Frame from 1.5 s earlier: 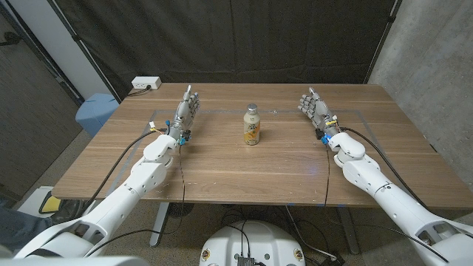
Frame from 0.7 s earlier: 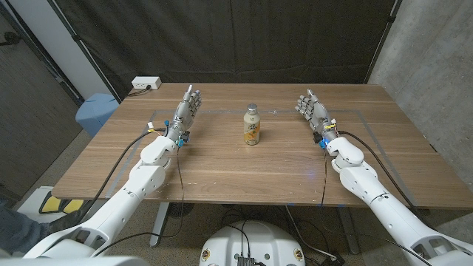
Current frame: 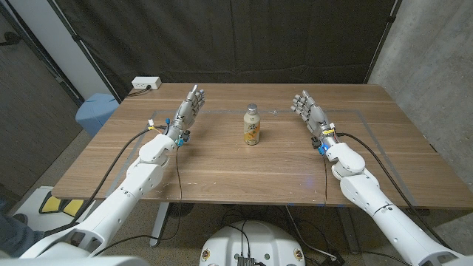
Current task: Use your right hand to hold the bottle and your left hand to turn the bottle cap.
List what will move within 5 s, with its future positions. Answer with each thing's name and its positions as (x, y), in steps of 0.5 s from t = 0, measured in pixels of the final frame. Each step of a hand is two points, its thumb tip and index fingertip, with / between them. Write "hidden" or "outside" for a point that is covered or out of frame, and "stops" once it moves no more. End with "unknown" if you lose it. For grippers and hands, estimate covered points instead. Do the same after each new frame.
right robot hand: (304, 91)/(296, 96) (293, 97)/(290, 97) (283, 103)/(283, 99) (273, 110)/(276, 103) (261, 117)/(268, 107) (255, 123)/(263, 110) (250, 128)/(260, 113) (247, 129)/(258, 114) (244, 130)/(257, 114) stops

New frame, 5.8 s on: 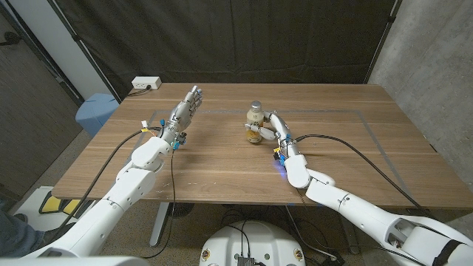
left robot hand: (196, 86)/(200, 89) (203, 88)/(204, 86) (210, 89)/(208, 83) (219, 92)/(217, 80) (228, 94)/(227, 78) (233, 97)/(235, 79) (235, 99)/(241, 82) (237, 102)/(247, 85) (240, 104)/(253, 88) (244, 108)/(257, 92) (246, 110)/(260, 97)

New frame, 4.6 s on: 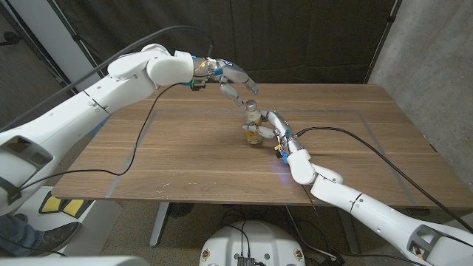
cream and orange drink bottle: (253, 123) (253, 124) (254, 124) (255, 125) (256, 125) (256, 125) (256, 125) (257, 124) (259, 123) (262, 122) (265, 120)
left robot hand: (245, 109)/(258, 93) (247, 111)/(260, 98) (249, 111)/(260, 101) (250, 110)/(259, 102) (250, 110)/(258, 103) (250, 110)/(257, 103) (250, 109)/(256, 102) (248, 107)/(254, 100) (247, 105)/(252, 99) (247, 103)/(250, 98) (247, 100)/(248, 97)
right robot hand: (243, 126)/(253, 114) (243, 127)/(253, 114) (244, 128)/(254, 114) (245, 128)/(255, 114) (245, 128)/(256, 115) (246, 128)/(256, 115) (246, 127)/(256, 115) (246, 126)/(256, 113) (248, 125)/(256, 111) (249, 123)/(257, 109) (252, 120)/(260, 106)

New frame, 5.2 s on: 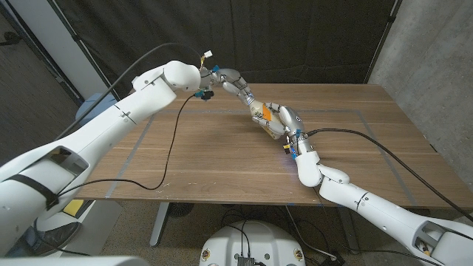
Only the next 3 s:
left robot hand: (248, 98)/(248, 96) (247, 96)/(245, 97) (249, 95)/(245, 98) (252, 89)/(245, 96) (252, 77)/(246, 90) (247, 66)/(245, 79) (236, 57)/(241, 70)

